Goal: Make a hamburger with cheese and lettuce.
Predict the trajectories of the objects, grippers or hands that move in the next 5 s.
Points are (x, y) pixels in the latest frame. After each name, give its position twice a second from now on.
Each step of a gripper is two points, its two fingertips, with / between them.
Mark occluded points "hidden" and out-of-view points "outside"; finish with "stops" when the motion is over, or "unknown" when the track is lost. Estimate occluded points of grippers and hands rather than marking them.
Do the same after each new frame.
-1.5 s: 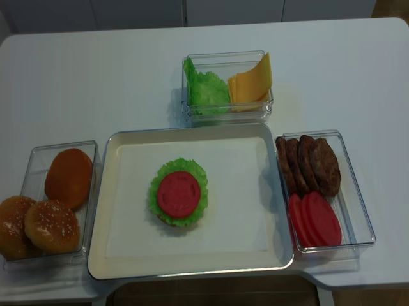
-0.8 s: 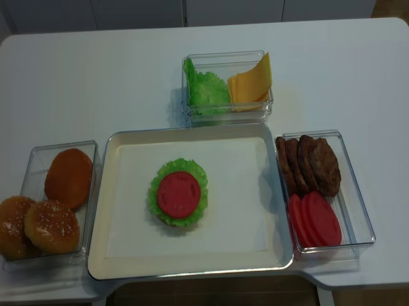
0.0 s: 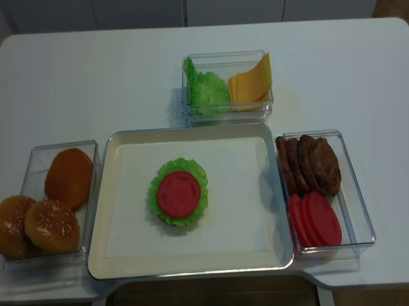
brown meat patty: (286, 166) (286, 166) (286, 166) (286, 166) (286, 166) (286, 166) (287, 166) (287, 166) (288, 165) (289, 160) (288, 150)
black robot gripper: outside outside outside outside (325, 149)/(347, 144) (278, 148)/(298, 144) (275, 157)/(295, 152) (276, 160)/(291, 156) (279, 157)/(289, 154) (280, 149)/(290, 146) (279, 136)/(289, 134)

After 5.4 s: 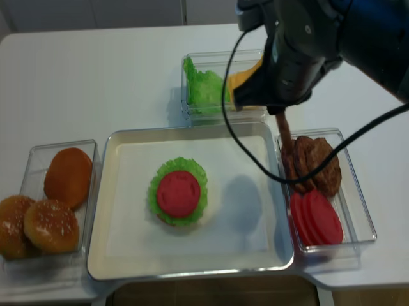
brown meat patty: (284, 128) (242, 153) (197, 171) (194, 170) (192, 173) (193, 177) (193, 178) (185, 186) stops
black robot gripper: (275, 115)/(285, 112) (231, 143)/(242, 138) (185, 166)/(195, 159) (182, 165)/(192, 159) (179, 168)/(190, 161) (178, 172)/(190, 165) (177, 173)/(191, 164) (167, 181)/(193, 164) (175, 169)/(204, 151) (231, 114)/(259, 103) (318, 113)/(348, 108)

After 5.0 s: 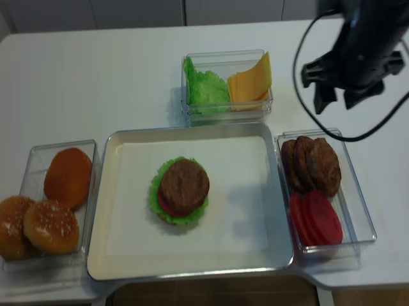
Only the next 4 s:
black robot gripper: (318, 113)/(348, 108) (372, 137)/(406, 138) outside outside outside outside outside outside outside

